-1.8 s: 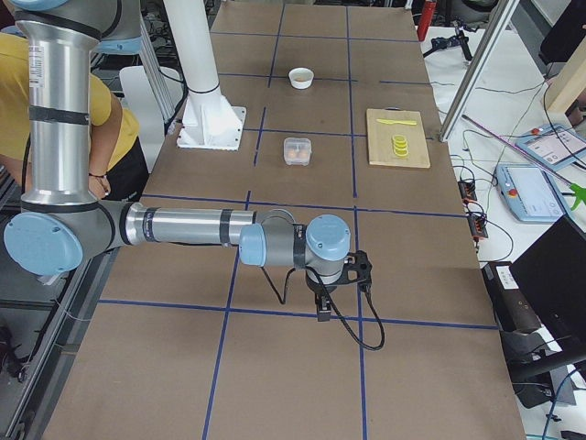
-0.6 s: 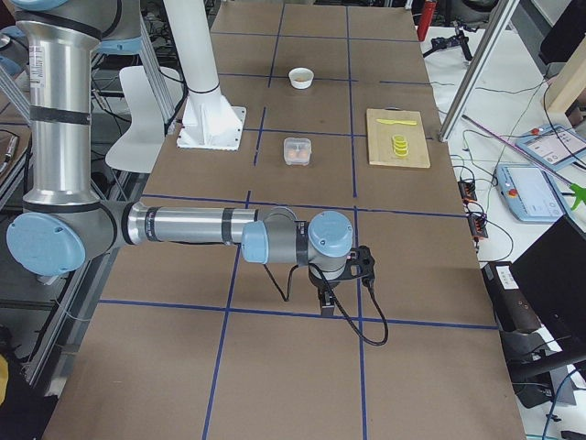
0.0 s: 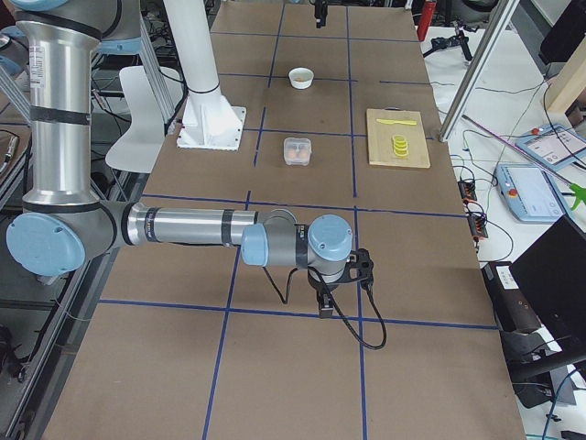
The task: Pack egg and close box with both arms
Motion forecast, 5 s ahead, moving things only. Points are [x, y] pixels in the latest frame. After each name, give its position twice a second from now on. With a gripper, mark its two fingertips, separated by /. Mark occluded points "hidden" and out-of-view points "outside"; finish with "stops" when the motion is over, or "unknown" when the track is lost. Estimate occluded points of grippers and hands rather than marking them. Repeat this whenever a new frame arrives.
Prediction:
robot's left gripper: [316, 35]/[312, 36] [307, 50]/[305, 51] [303, 62]/[303, 63] [302, 70]/[301, 72] [300, 75]/[300, 77] [299, 78]/[298, 81] stops

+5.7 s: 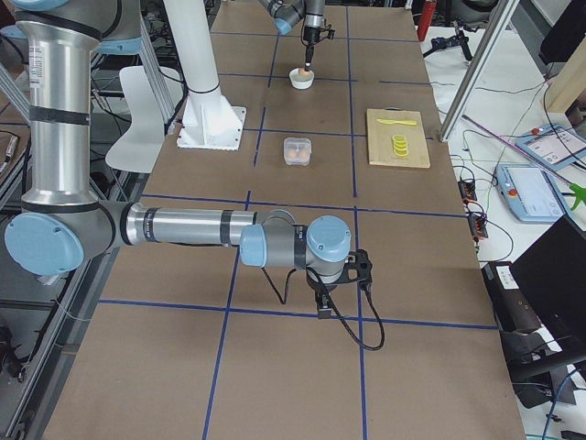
brown egg: [304, 72] [303, 91] [303, 110] [302, 129] [300, 134] [299, 138] [297, 141] [296, 143] stops
robot's left gripper: [304, 73]/[304, 74] [312, 83]/[312, 85] [313, 109]/[312, 111] [305, 128]/[303, 131] [303, 134]/[301, 136] [301, 136]/[299, 139] [299, 137]/[297, 140] [300, 136]/[296, 139] [310, 126]/[306, 129] [325, 93]/[321, 95] [344, 57]/[339, 59]
robot's right gripper: [318, 277]/[321, 310] [318, 277]/[322, 309] [318, 276]/[322, 308] [318, 275]/[321, 308] [318, 276]/[321, 308] [318, 275]/[321, 307] [318, 274]/[322, 307] [319, 274]/[323, 307] [319, 264]/[324, 296] [325, 235]/[327, 266] [326, 202]/[324, 228]

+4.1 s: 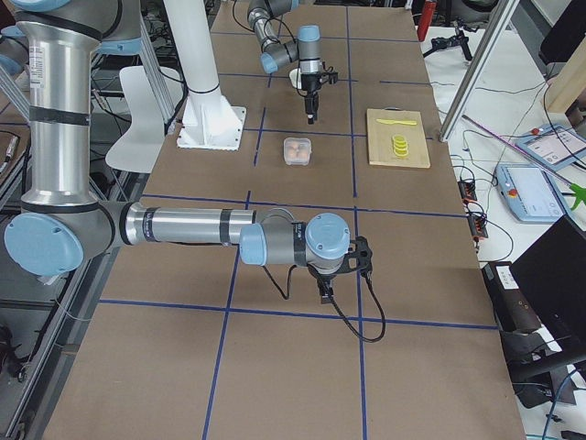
robot's left gripper: [312, 123]/[308, 127] [327, 90]/[323, 92] [345, 55]/[340, 57] [348, 39]/[342, 42] [347, 38]/[341, 41] [348, 37]/[341, 40] [352, 22]/[345, 27] outside/[352, 4] outside outside outside
robot's right gripper: [319, 261]/[324, 294] [326, 231]/[328, 261] [325, 198]/[323, 224] [313, 155]/[310, 177] [299, 117]/[295, 136] [302, 106]/[297, 125] [321, 143]/[316, 163] [347, 212]/[349, 237] [347, 277]/[356, 308] [345, 281]/[355, 313] [345, 270]/[356, 301]

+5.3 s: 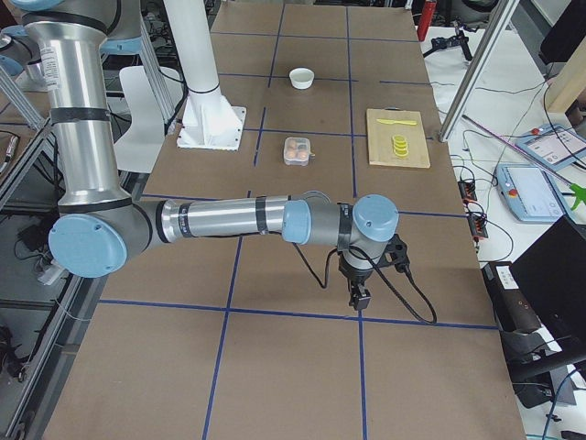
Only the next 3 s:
robot's left gripper: outside outside outside/[330, 0] stops

